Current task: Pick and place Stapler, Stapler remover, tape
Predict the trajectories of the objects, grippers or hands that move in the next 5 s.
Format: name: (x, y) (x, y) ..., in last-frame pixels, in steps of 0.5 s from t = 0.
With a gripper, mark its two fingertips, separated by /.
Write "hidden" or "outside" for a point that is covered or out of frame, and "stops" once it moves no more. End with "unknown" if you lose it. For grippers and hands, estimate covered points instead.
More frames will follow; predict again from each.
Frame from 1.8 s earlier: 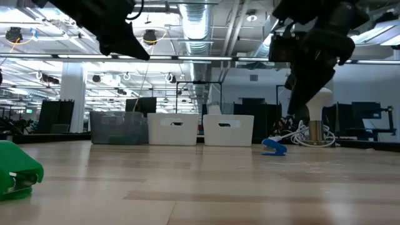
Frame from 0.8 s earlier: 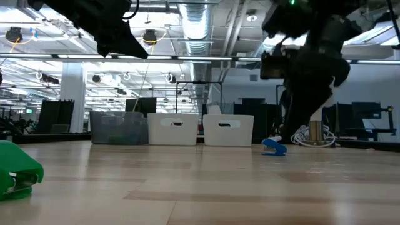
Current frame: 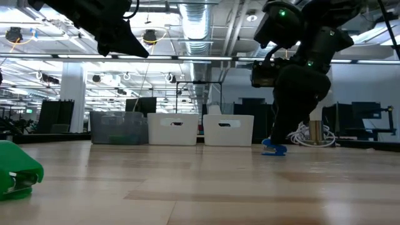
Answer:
blue staple remover: (274, 148) (274, 148) (274, 148) (266, 142) (258, 136) (220, 97) (206, 77) (203, 69) (188, 65) (159, 74) (143, 91)
robot's left gripper: (148, 56)/(148, 56) (148, 56)/(148, 56) (148, 56)/(148, 56) (148, 56)/(148, 56) (148, 56)/(148, 56) (148, 57)/(148, 57) (147, 57)/(147, 57) (146, 58)/(146, 58) (128, 59)/(128, 59) (113, 70)/(113, 70) (110, 72)/(110, 72)
robot's right gripper: (274, 143)/(272, 145) (274, 143)/(273, 145) (272, 143)/(271, 144) (271, 143)/(271, 144) (256, 132)/(256, 133) (217, 96)/(218, 97) (203, 71)/(204, 73) (203, 71)/(205, 73) (195, 56)/(197, 58) (155, 63)/(157, 65) (139, 92)/(141, 95)

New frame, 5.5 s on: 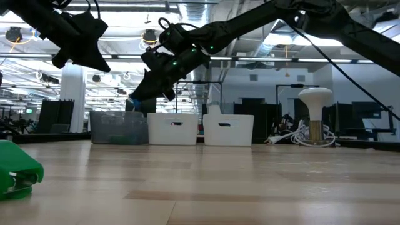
blue staple remover: (134, 101) (130, 116) (124, 134) stops
robot's left gripper: (110, 71)/(110, 71) (110, 71)/(110, 71) (112, 72)/(112, 72) (117, 67)/(117, 67) (141, 63)/(141, 63) (140, 53)/(140, 53) (128, 33)/(128, 33) (51, 2)/(51, 2) (24, 43)/(23, 43) (7, 86)/(6, 85) (25, 63)/(5, 47)
robot's right gripper: (133, 95)/(135, 98) (133, 96)/(140, 101) (154, 75)/(156, 80) (181, 62)/(181, 64) (222, 48)/(222, 48) (256, 59)/(256, 59) (279, 72)/(279, 72) (283, 74)/(283, 74) (286, 90)/(286, 90) (286, 96)/(286, 96) (287, 97)/(287, 97)

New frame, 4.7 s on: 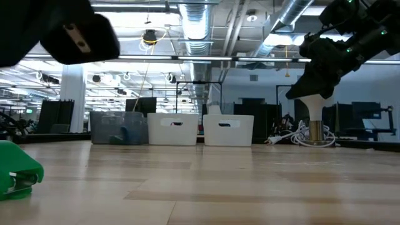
green mini stapler: (15, 171) (15, 171) (15, 171) (15, 172) (14, 179) (12, 186) (15, 186) (9, 186) hidden hidden hidden
robot's left gripper: outside (36, 94)/outside (34, 137)/outside outside outside outside (36, 189)/outside (22, 185)/outside (22, 180)/(14, 177) (111, 84)/(108, 71) outside
robot's right gripper: (286, 96)/(286, 96) (287, 97)/(287, 97) (287, 97)/(287, 97) (287, 97)/(287, 97) (287, 98)/(287, 98) (288, 99)/(288, 99) (289, 100)/(289, 100) (289, 100)/(289, 100) (291, 103)/(291, 103) stops

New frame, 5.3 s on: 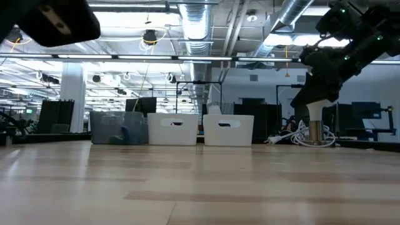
robot's right gripper: (291, 105)/(291, 105) (293, 109)/(293, 109) (293, 109)/(293, 109) (294, 109)/(294, 109) (295, 110)/(295, 110) (295, 110)/(295, 110) (295, 110)/(295, 110) (299, 114)/(299, 114) stops

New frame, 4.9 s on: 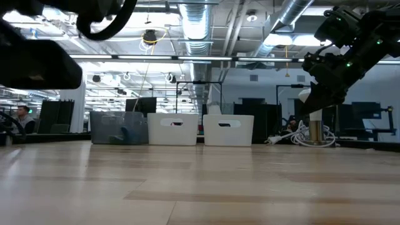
robot's left gripper: outside outside outside outside outside outside outside outside (116, 95)/(116, 95) (130, 77)/(131, 77) (130, 104)/(131, 104)

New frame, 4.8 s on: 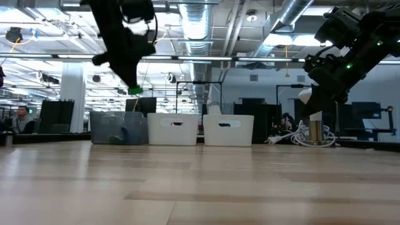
green mini stapler: (135, 90) (134, 105) (132, 120) (131, 134) stops
robot's left gripper: (134, 87)/(134, 87) (126, 123)/(126, 123) (127, 126)/(130, 126) (136, 117)/(141, 117) (163, 45)/(164, 43) outside outside outside outside outside outside
robot's right gripper: (301, 116)/(301, 116) (301, 116)/(301, 116) (301, 116)/(301, 116) (300, 113)/(300, 113) (280, 57)/(280, 57) (305, 10)/(305, 10) (306, 7)/(306, 7) (300, 11)/(300, 11) outside outside (334, 9)/(334, 9)

